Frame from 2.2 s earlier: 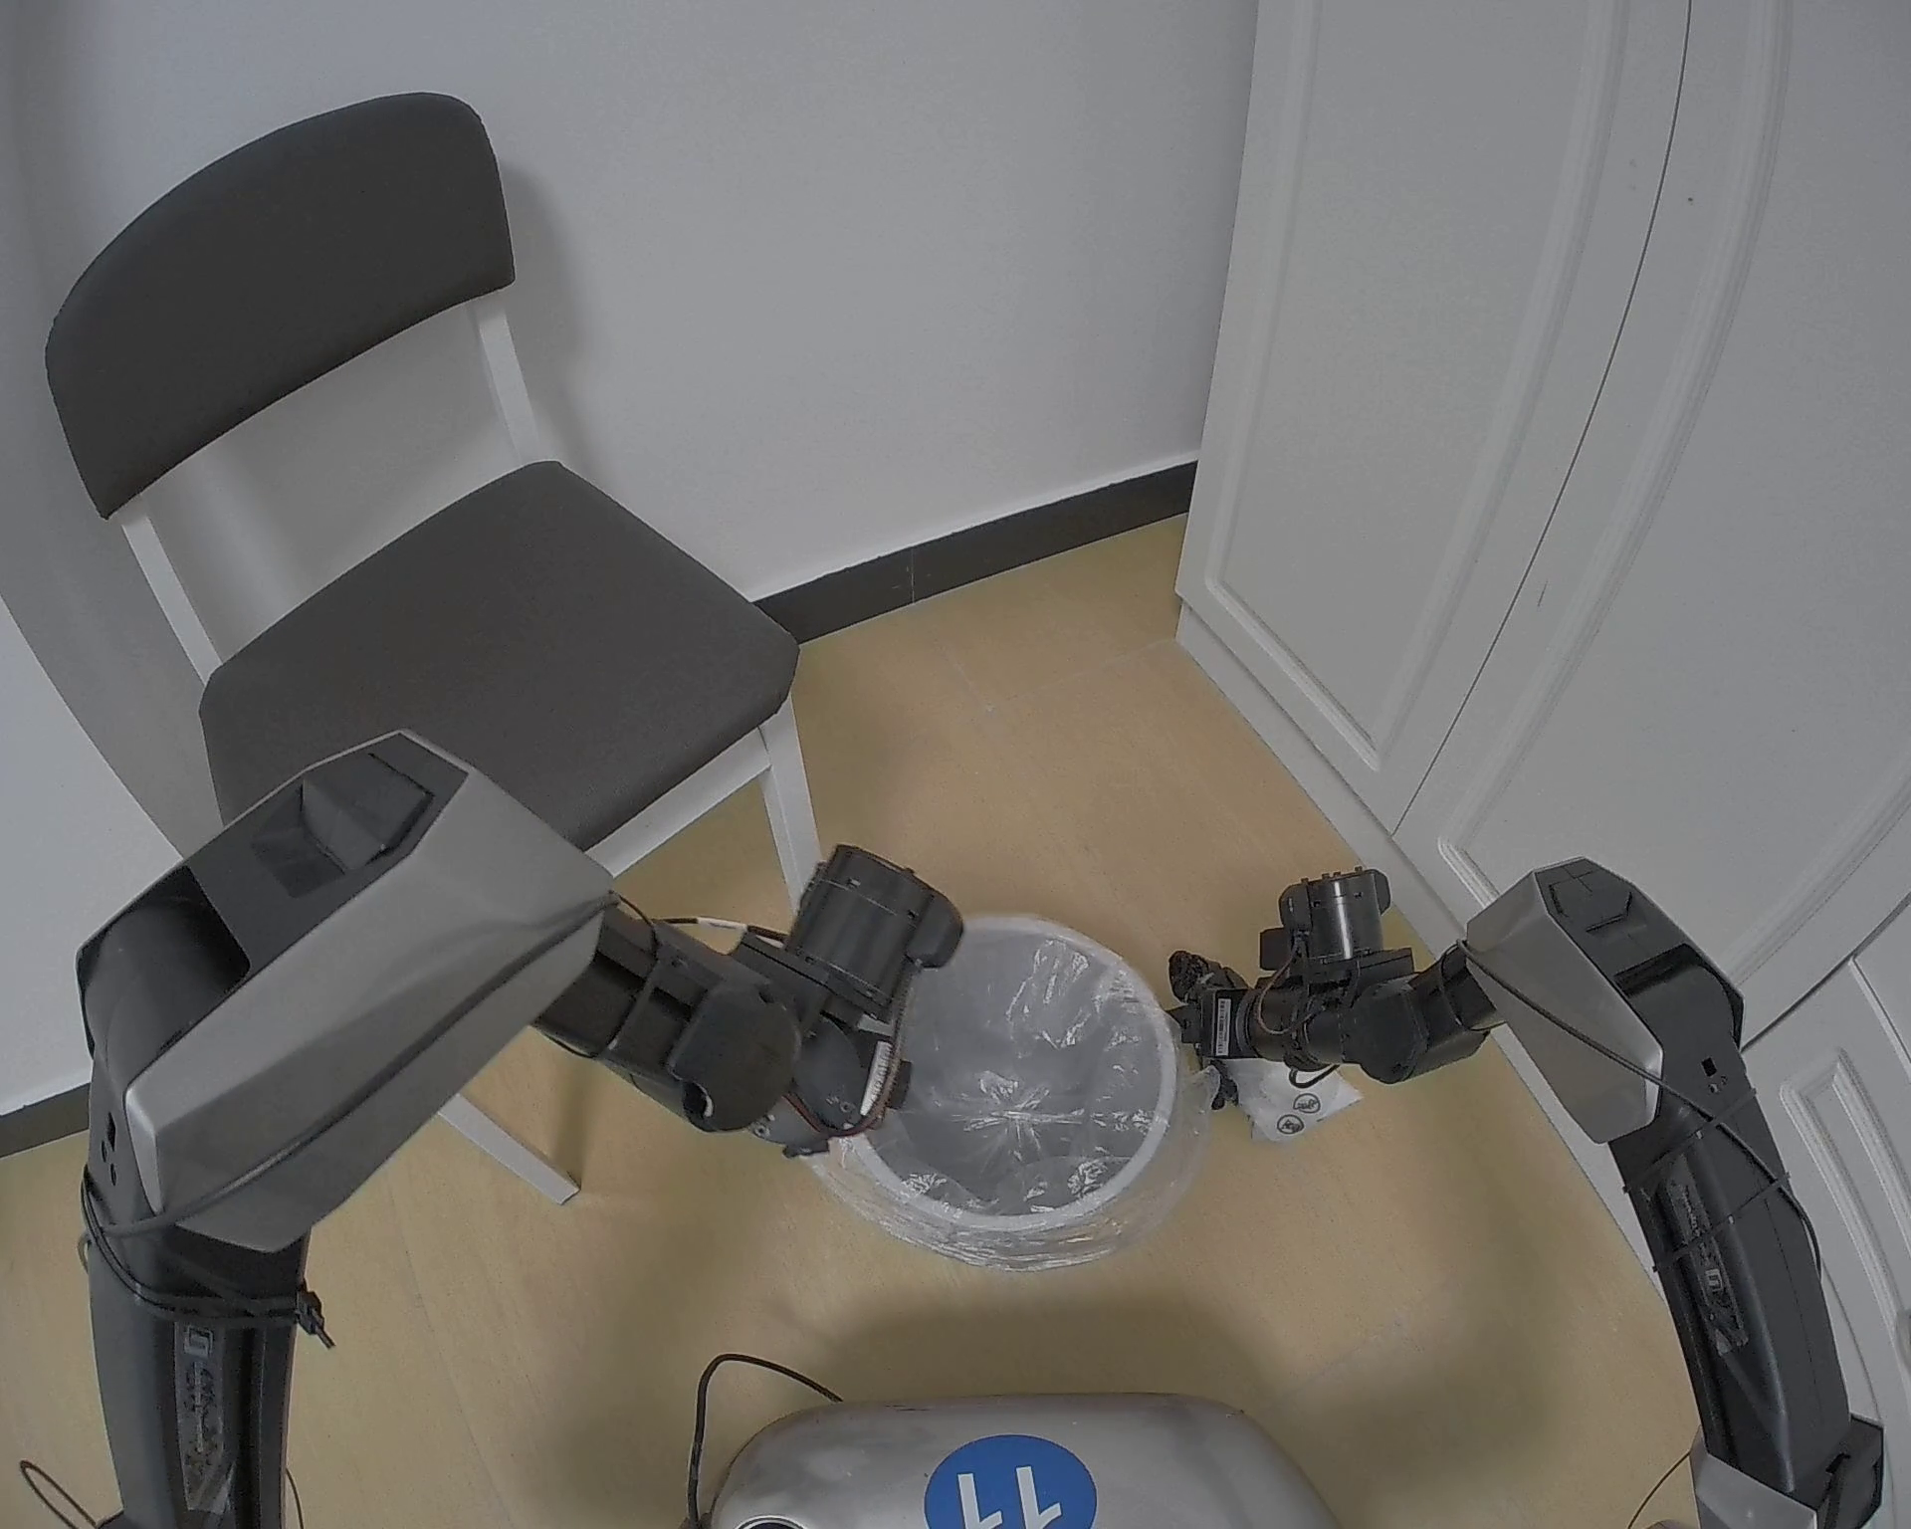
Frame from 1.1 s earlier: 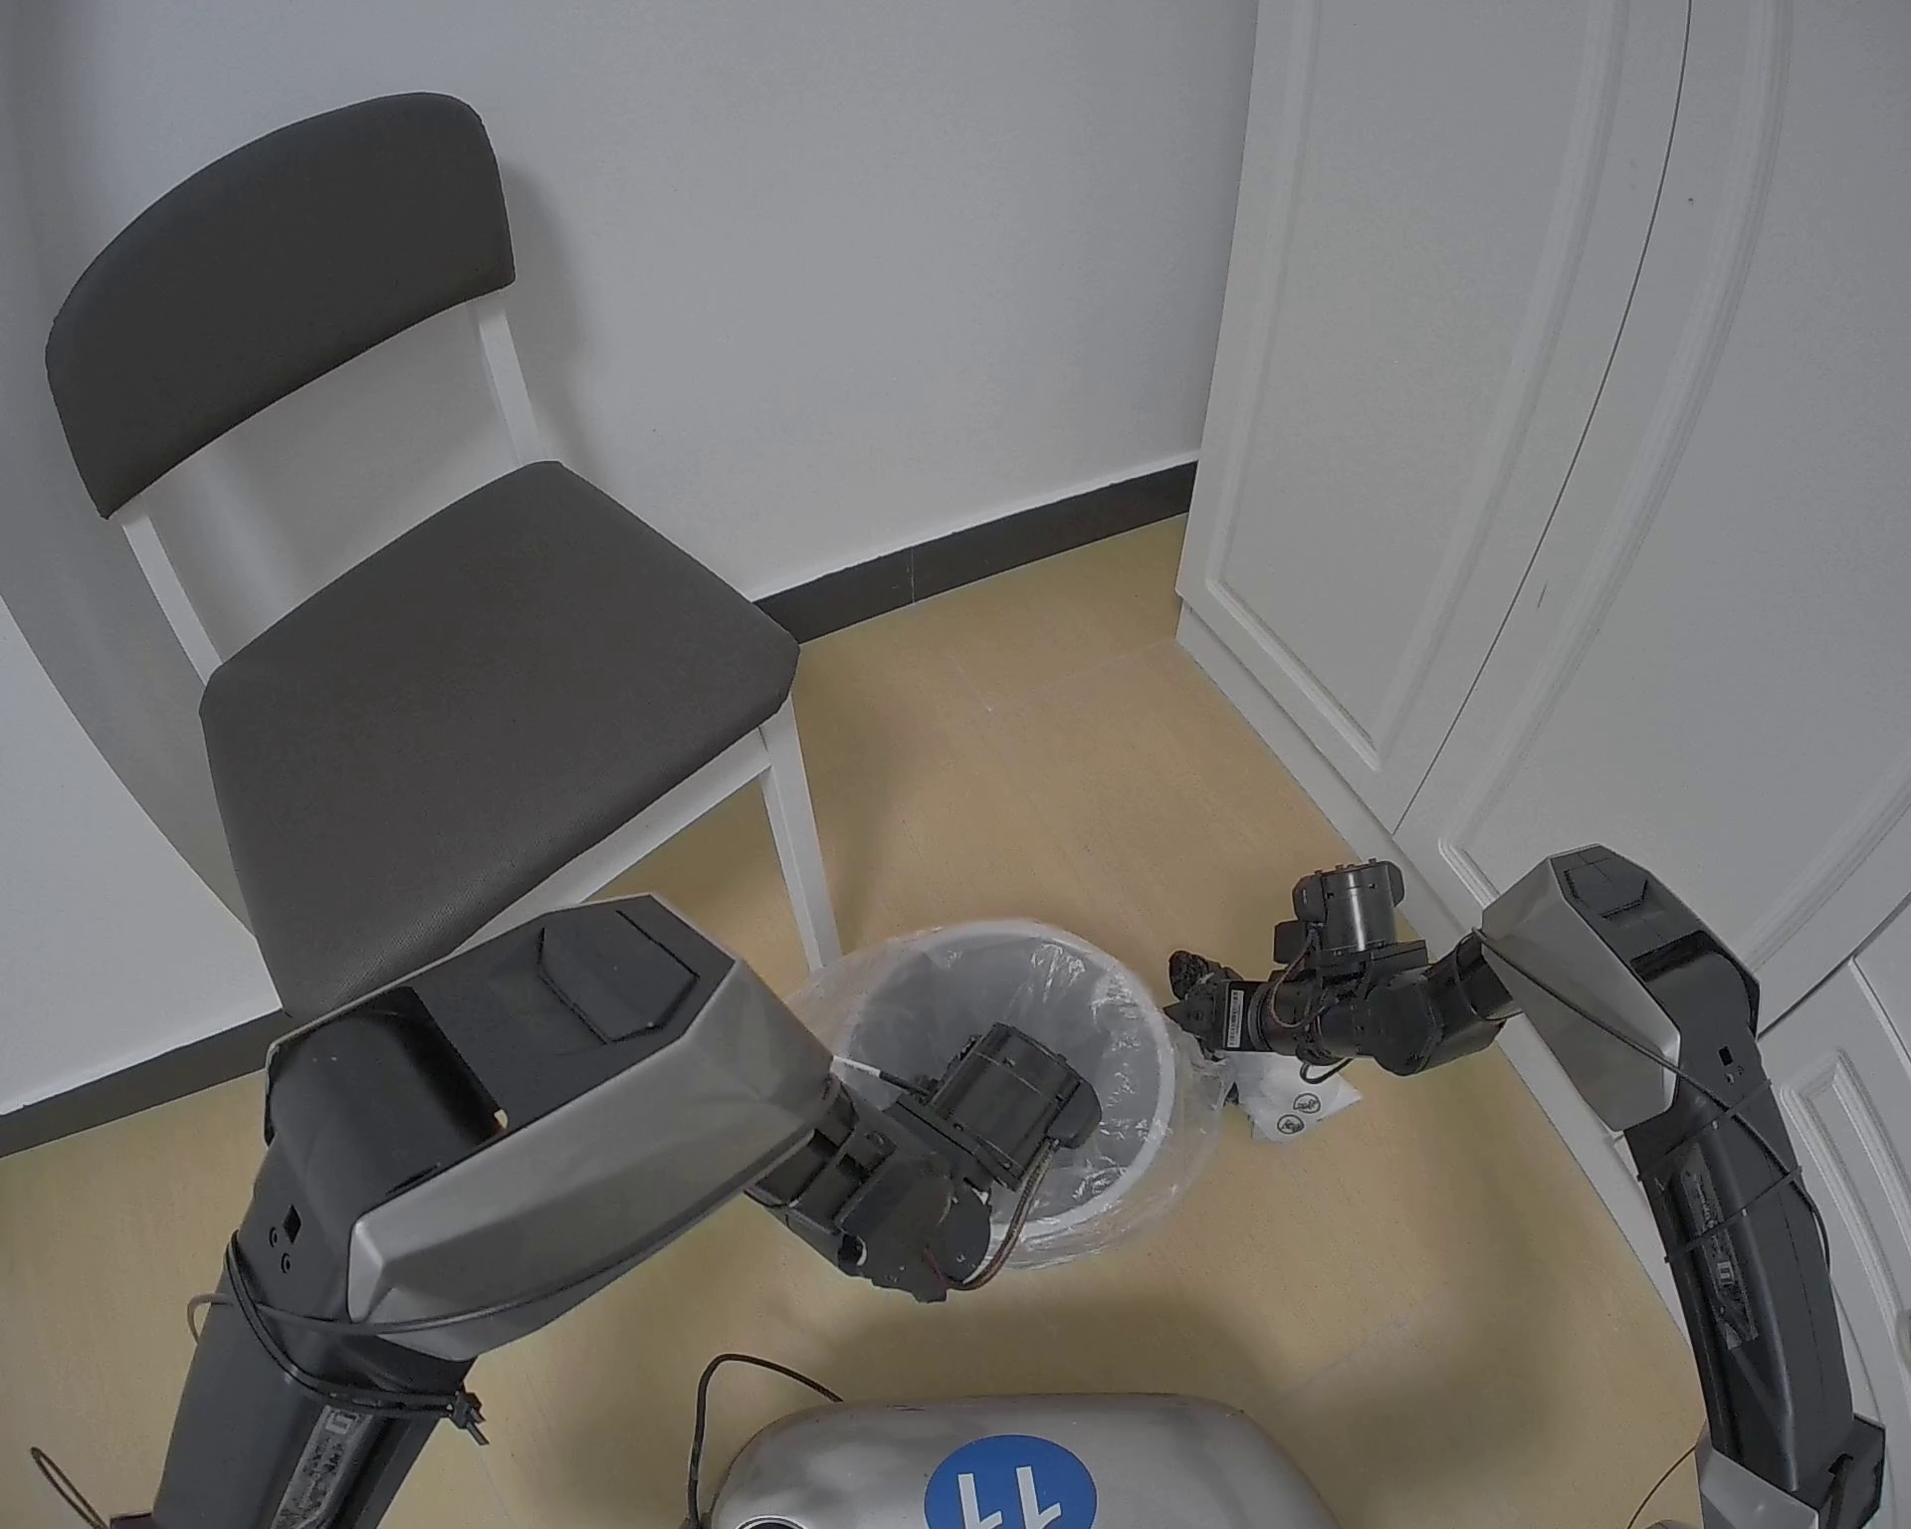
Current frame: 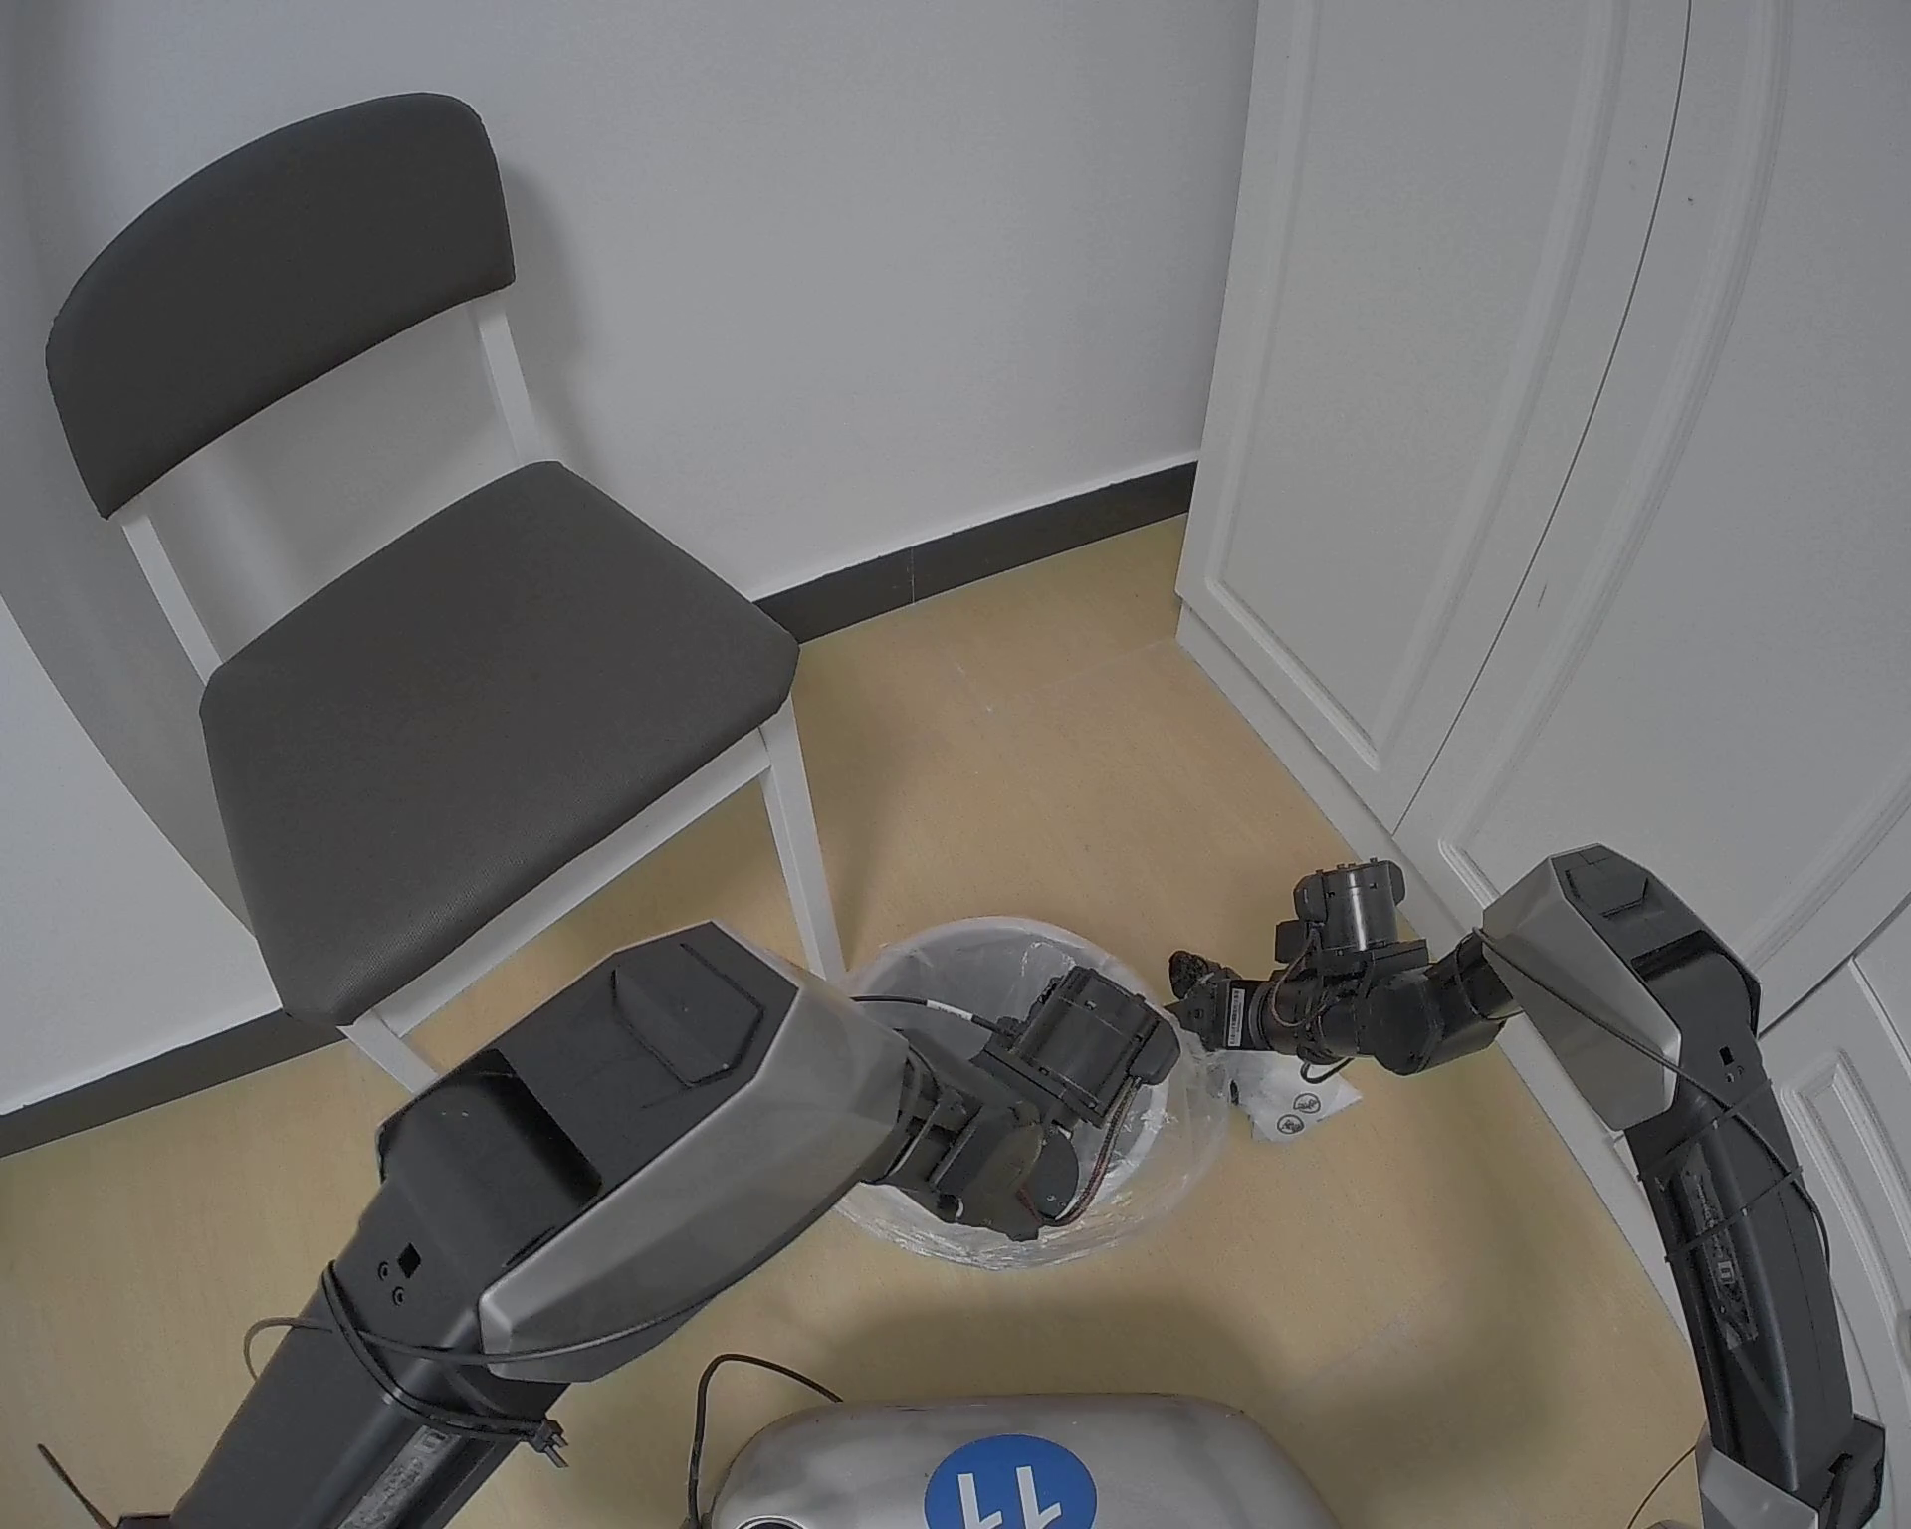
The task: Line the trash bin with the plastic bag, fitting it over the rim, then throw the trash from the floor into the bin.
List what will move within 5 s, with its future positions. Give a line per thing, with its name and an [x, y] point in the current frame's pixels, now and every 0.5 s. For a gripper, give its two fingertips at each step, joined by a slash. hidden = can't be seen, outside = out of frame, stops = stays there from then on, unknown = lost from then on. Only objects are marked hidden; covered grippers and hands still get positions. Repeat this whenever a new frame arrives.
robot's left gripper: [884, 1080]/[1013, 1135] [932, 1113]/[1059, 1170] [942, 1146]/[1072, 1207] [943, 1155]/[1072, 1218] [932, 1139]/[1057, 1204] [922, 1135]/[1040, 1209] [937, 1158]/[1058, 1229] [954, 1180]/[1086, 1250] [934, 1194]/[1089, 1262] [839, 1137]/[1013, 1181] [722, 1086]/[910, 1119]
robot's right gripper: [1169, 1015]/[1264, 1019] [1170, 1015]/[1264, 1019] [1173, 1015]/[1267, 1019] [1174, 1007]/[1267, 1010] [1173, 977]/[1265, 983] [1182, 934]/[1272, 944] [1183, 925]/[1274, 934] [1173, 928]/[1264, 934] [1130, 976]/[1235, 972] [1076, 1042]/[1200, 1023] [1081, 1077]/[1203, 1050]

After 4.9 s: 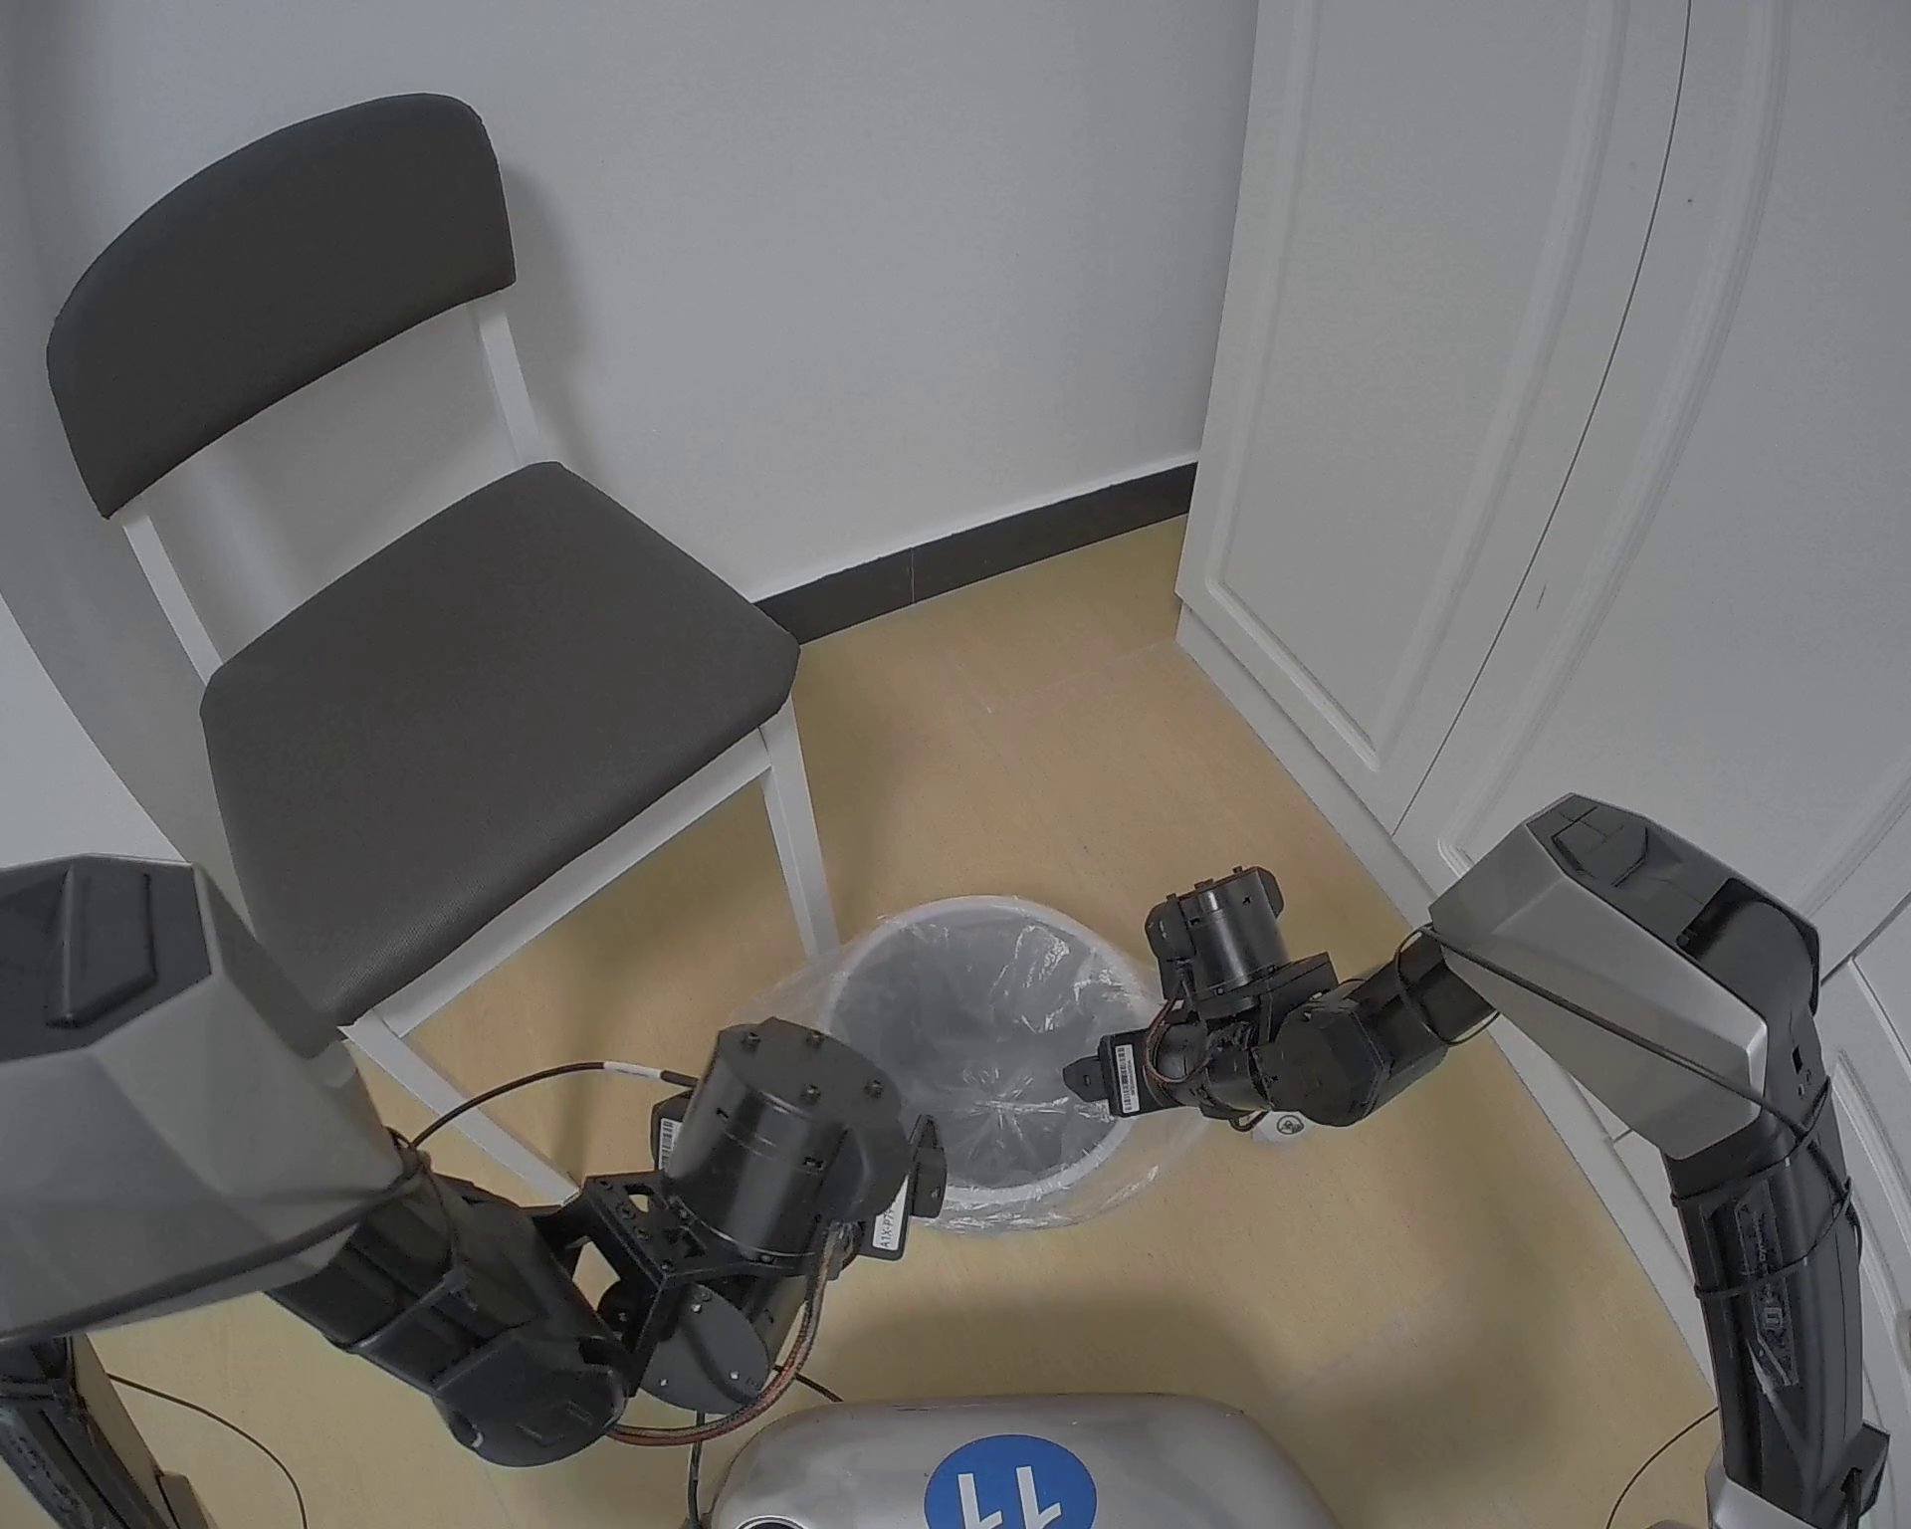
robot's left gripper: [735, 1090]/[921, 1124] [685, 1103]/[874, 1132] [664, 1104]/[854, 1130] [628, 1092]/[821, 1116] [608, 1091]/[802, 1115] [606, 1083]/[801, 1104] [609, 1098]/[802, 1121] [608, 1089]/[800, 1107] [614, 1085]/[805, 1103] [592, 1062]/[786, 1076] [537, 1033]/[719, 1031]
robot's right gripper: [1075, 1073]/[1198, 1048] [1136, 1062]/[1255, 1031] [1128, 1079]/[1250, 1042] [1215, 1034]/[1324, 979] [1209, 1030]/[1314, 988] [1129, 993]/[1232, 973] [1123, 1007]/[1228, 988] [1172, 948]/[1283, 919] [1212, 923]/[1319, 899] [1238, 980]/[1340, 967] [1221, 1036]/[1318, 1025]

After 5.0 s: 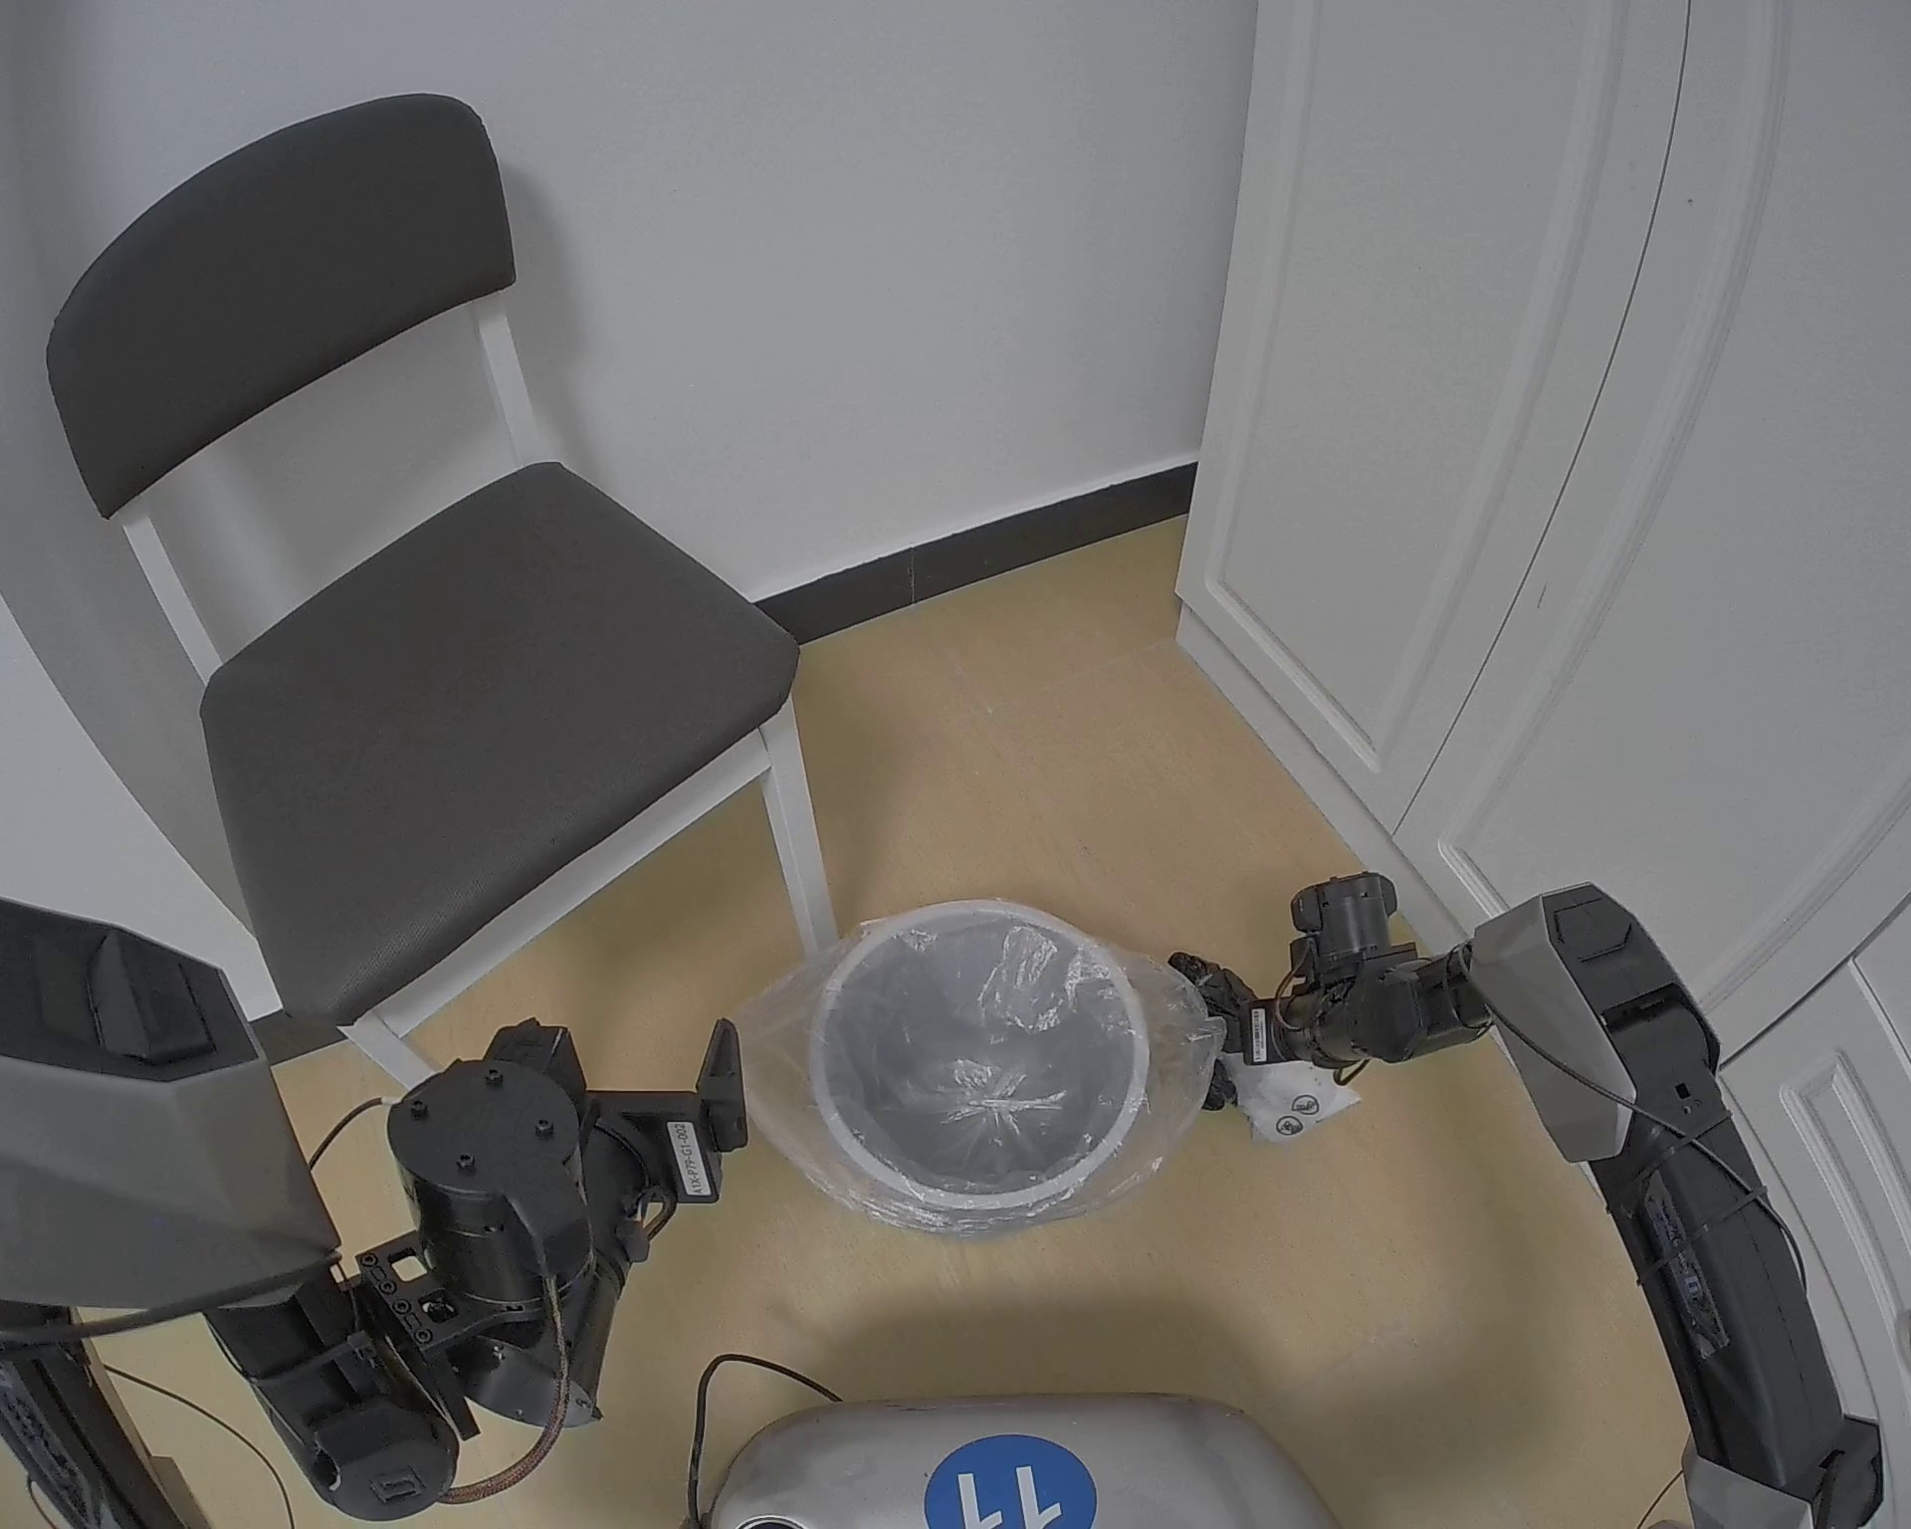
crumpled black plastic: [1233, 1021] [1233, 1018] [1230, 1012] [1230, 1011] [1230, 1010] [1233, 992] [1248, 930] [1301, 901] [1387, 787] [1456, 667] [1437, 614]
white printed plastic wrapper: [1287, 1087] [1287, 1087] [1284, 1087] [1283, 1085] [1282, 1082] [1274, 1070] [1264, 1024] [1322, 1006] [1408, 914] [1474, 818] [1456, 776]
robot's left gripper: [537, 1033]/[719, 1031] [542, 1052]/[722, 1052] [543, 1054]/[723, 1053] [544, 1055]/[724, 1054] [544, 1064]/[723, 1060] [499, 1076]/[683, 1081] [361, 935]/[555, 937] [205, 803]/[393, 785] [157, 719]/[335, 690] [91, 711]/[255, 717] [82, 744]/[251, 790]
robot's right gripper: [1221, 1036]/[1318, 1025] [1214, 1036]/[1311, 1027] [1203, 1020]/[1299, 1014] [1220, 1025]/[1281, 1021] [1249, 1024]/[1254, 1023] [1251, 1022]/[1256, 1022] [1274, 967]/[1279, 968] [1337, 945]/[1342, 947] [1429, 821]/[1434, 823] [1519, 711]/[1525, 713] [1507, 667]/[1514, 668]

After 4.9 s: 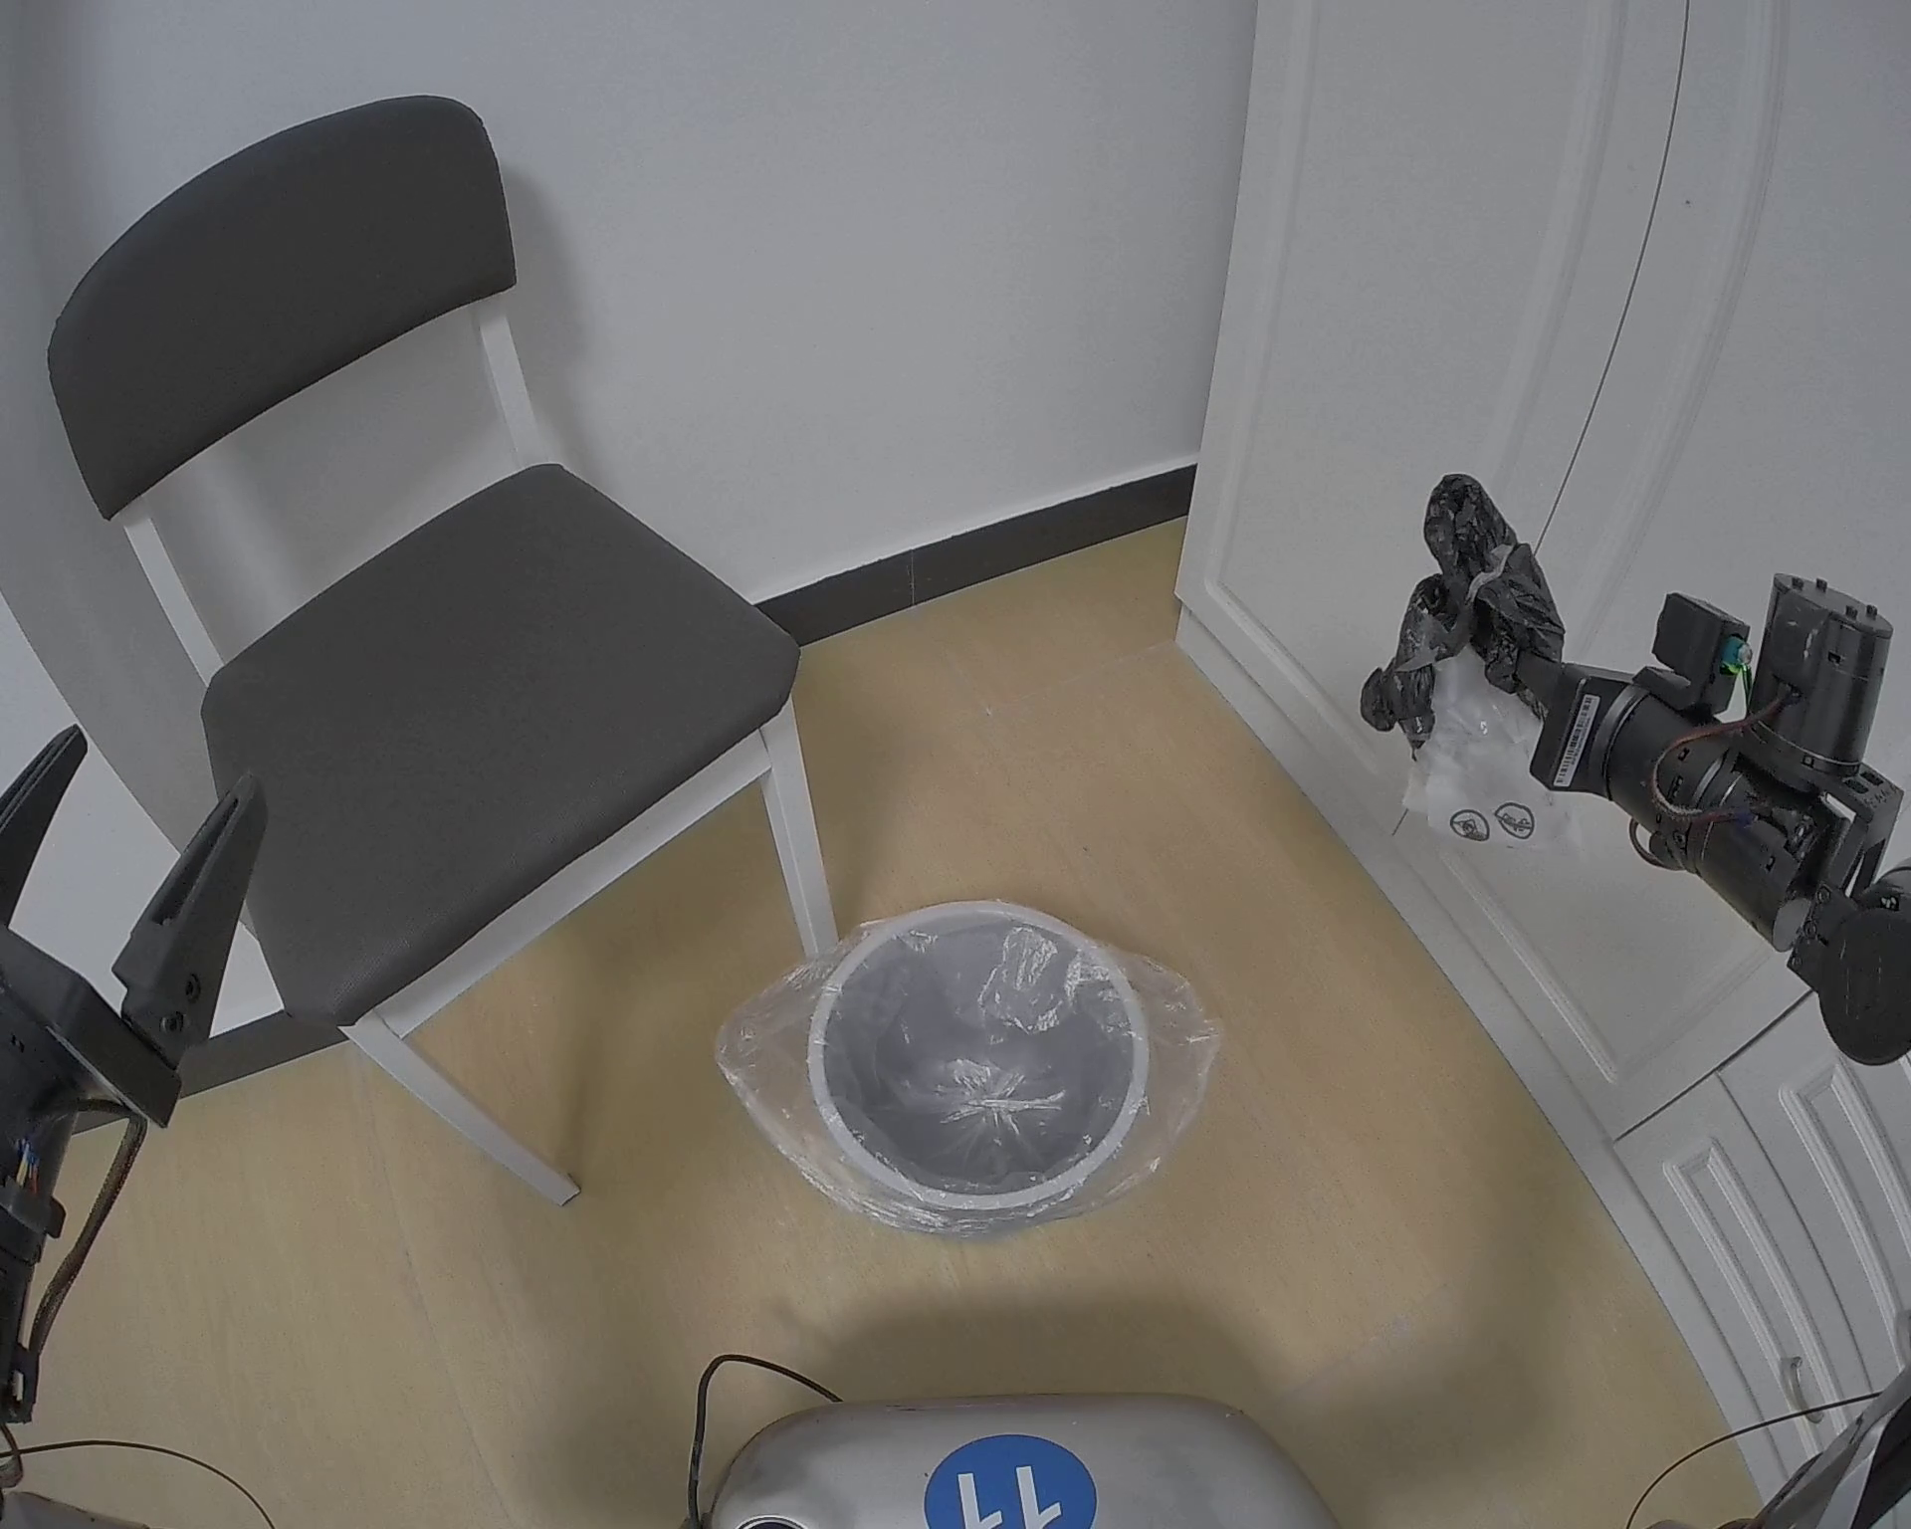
crumpled black plastic: [1466, 600] [1322, 667] [1133, 738] [1004, 879] [977, 923] [967, 935] [959, 944] [951, 981] [944, 1018] [932, 977] [935, 1006]
white printed plastic wrapper: [1481, 759] [1354, 848] [1169, 902] [1040, 1023] [1012, 1060] [1000, 1066] [988, 1060] [985, 1082] [979, 1111] [959, 1081] [964, 1105]
robot's left gripper: [79, 743]/[247, 787] [81, 732]/[250, 775] [82, 728]/[253, 768] [60, 705]/[226, 732] [97, 775]/[280, 846] [101, 782]/[286, 857] [104, 782]/[289, 857] [104, 783]/[289, 859] [107, 787]/[292, 865] [109, 789]/[294, 868] [120, 792]/[306, 883]
robot's right gripper: [1523, 661]/[1529, 662] [1406, 719]/[1413, 719] [1185, 779]/[1192, 780] [1048, 945]/[1054, 945] [1022, 988]/[1029, 987] [1014, 995]/[1021, 995] [993, 998]/[999, 998] [994, 1027]/[1000, 1027] [993, 1058]/[999, 1058] [967, 1027]/[973, 1027] [980, 1070]/[986, 1070]

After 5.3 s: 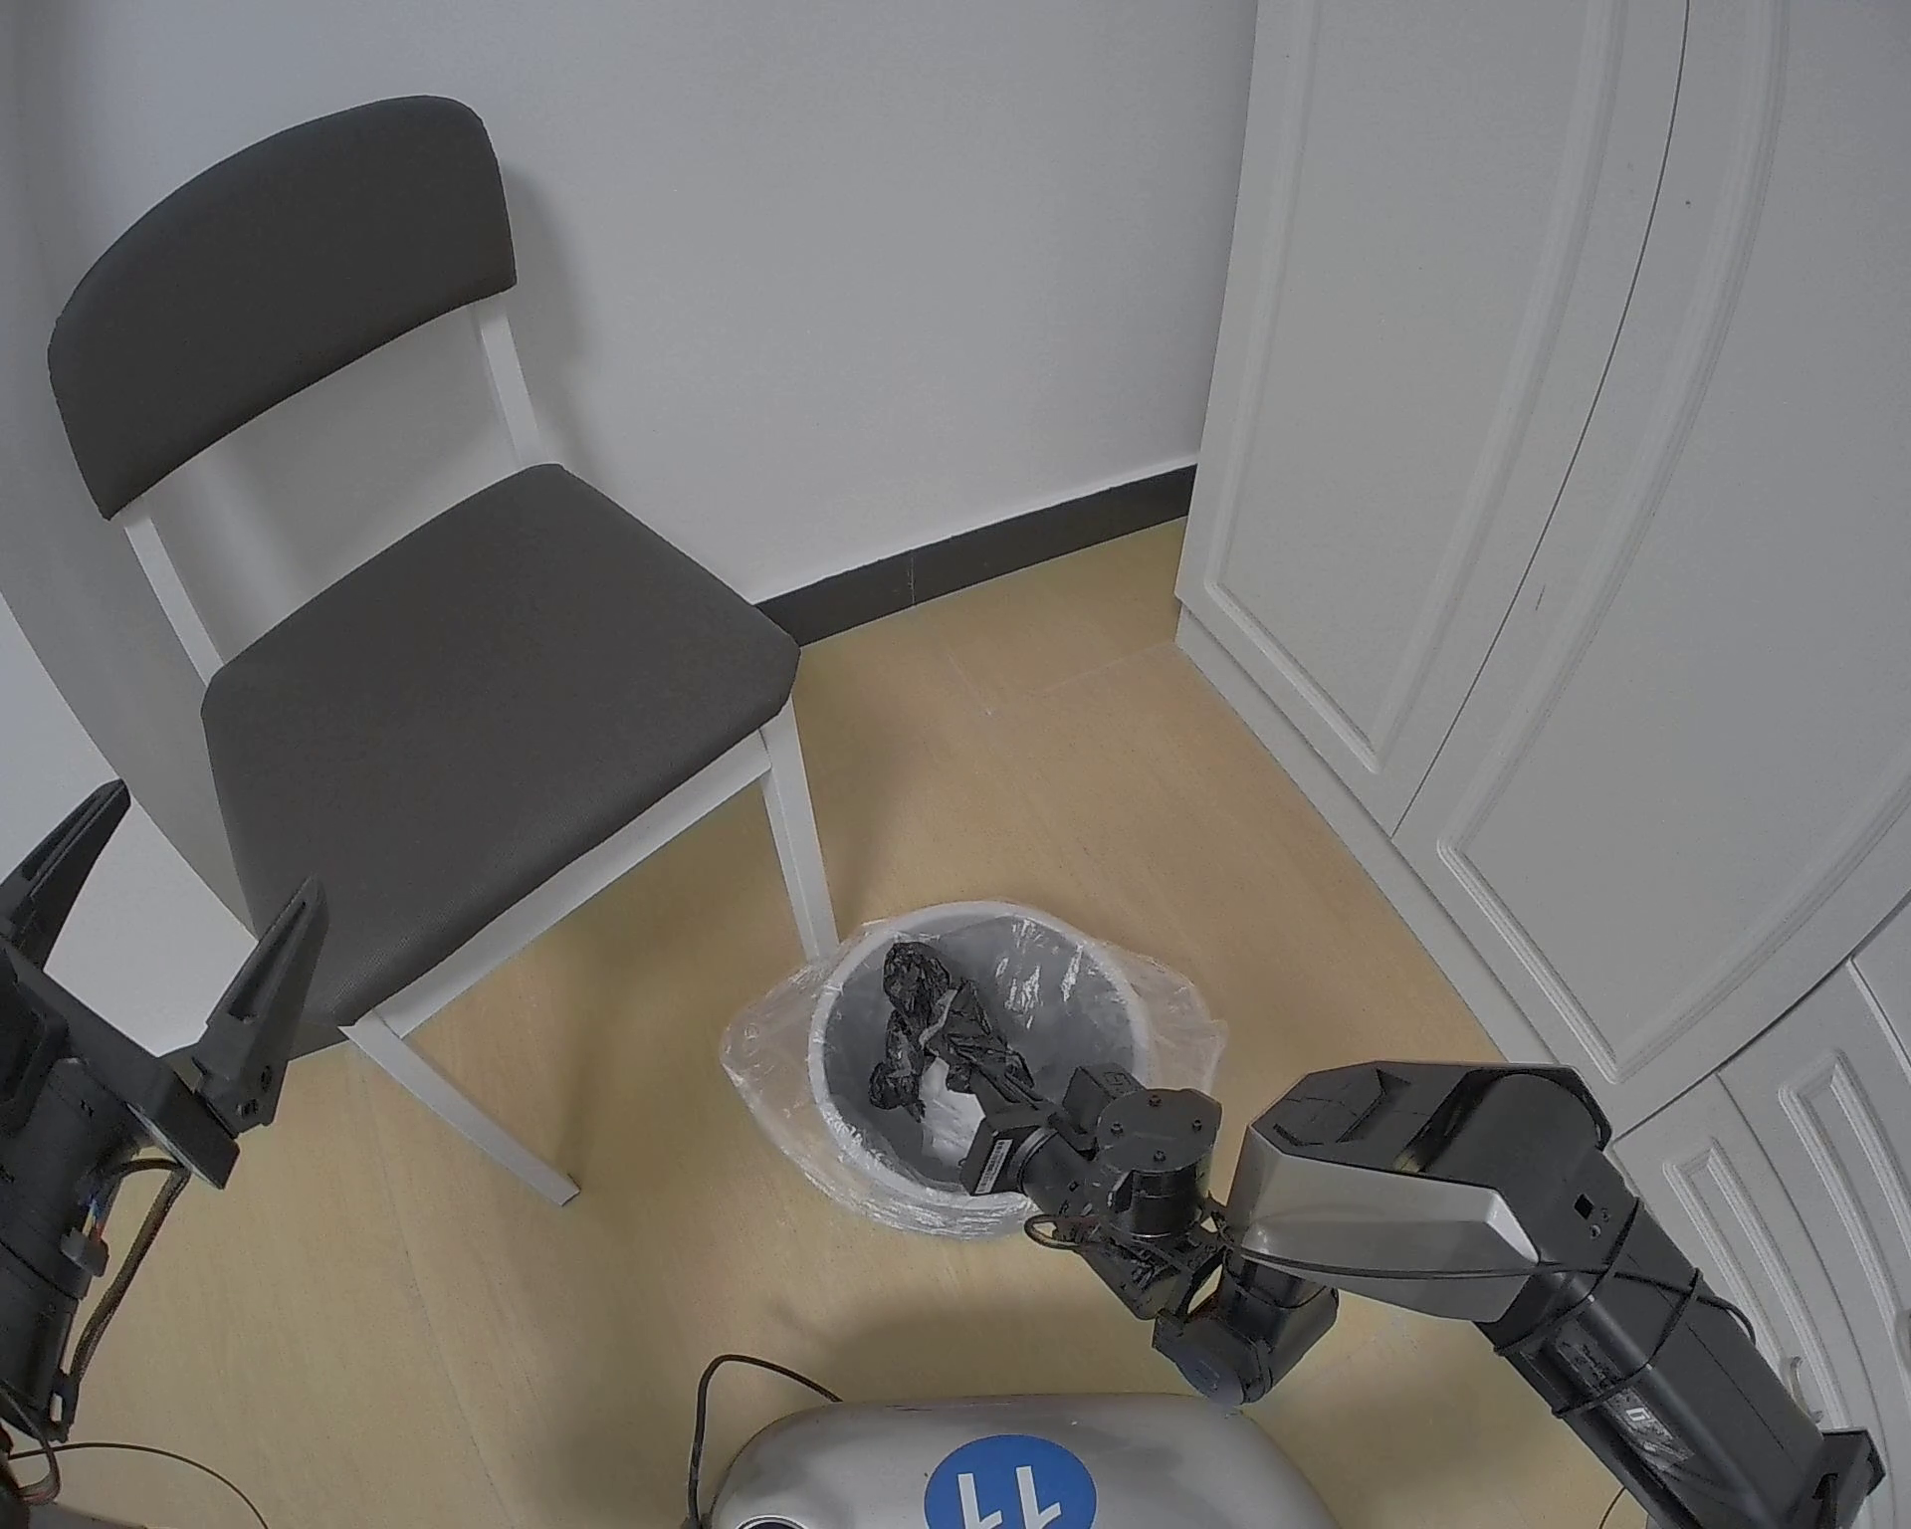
crumpled black plastic: [938, 1024] [932, 1078] stops
robot's left gripper: [122, 796]/[309, 888] [124, 799]/[311, 891] [122, 797]/[308, 888] [119, 796]/[305, 887] [118, 797]/[304, 888] [98, 786]/[283, 871] [98, 785]/[283, 869] [100, 784]/[283, 865] [111, 786]/[291, 855] [108, 777]/[287, 839] [94, 766]/[269, 821]
robot's right gripper: [978, 1071]/[984, 1071] [918, 1065]/[1037, 1058] [978, 986]/[1104, 966] [1184, 957]/[1291, 926] [1200, 1051]/[1301, 1018] [1162, 952]/[1262, 933] [1142, 990]/[1237, 969] [1189, 980]/[1285, 964] [1292, 890]/[1400, 876] [1587, 767]/[1692, 766] [1881, 929]/outside

